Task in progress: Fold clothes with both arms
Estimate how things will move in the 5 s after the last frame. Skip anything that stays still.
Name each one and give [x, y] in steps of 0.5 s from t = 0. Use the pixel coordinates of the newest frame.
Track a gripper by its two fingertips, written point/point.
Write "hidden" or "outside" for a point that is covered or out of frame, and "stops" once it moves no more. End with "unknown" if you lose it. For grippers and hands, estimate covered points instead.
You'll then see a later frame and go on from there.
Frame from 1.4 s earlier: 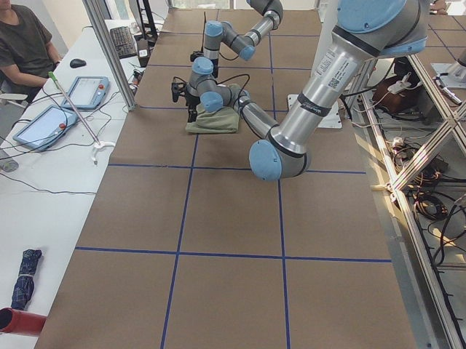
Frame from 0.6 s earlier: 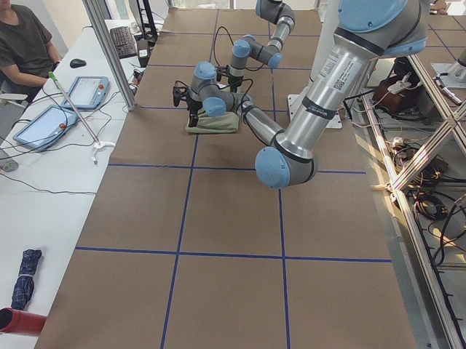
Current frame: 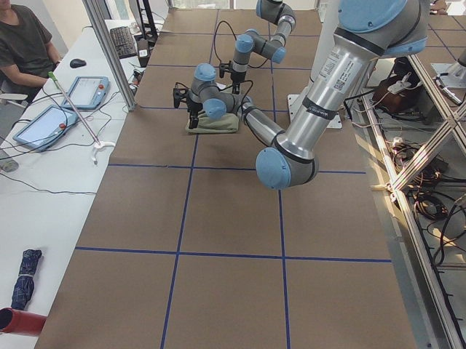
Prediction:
robot's right gripper: [234, 102]/[233, 96] [234, 103]/[233, 98] [234, 104]/[233, 100] [233, 102]/[233, 102] [229, 99]/[229, 99] [223, 95]/[223, 93] [231, 102]/[229, 96] [233, 106]/[231, 100] [232, 105]/[232, 104] [229, 102]/[229, 102] [216, 92]/[216, 92]

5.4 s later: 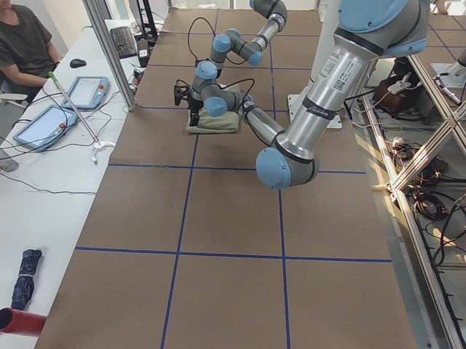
robot's left gripper: [191, 126]/[190, 110] [191, 125]/[191, 110] [191, 126]/[190, 110] [186, 130]/[187, 114] [168, 157]/[177, 141] [164, 201]/[179, 185] [167, 224]/[182, 205] [174, 249]/[186, 226] [190, 257]/[201, 233] stops
robot's right gripper: [209, 92]/[209, 92] [205, 92]/[205, 92] [203, 93]/[202, 87] [198, 81]/[197, 71] [197, 52]/[195, 44] [207, 20]/[204, 14] [221, 10]/[218, 5] [225, 10]/[223, 4] [227, 8]/[227, 4] [231, 9]/[231, 4] [230, 6]/[231, 1]

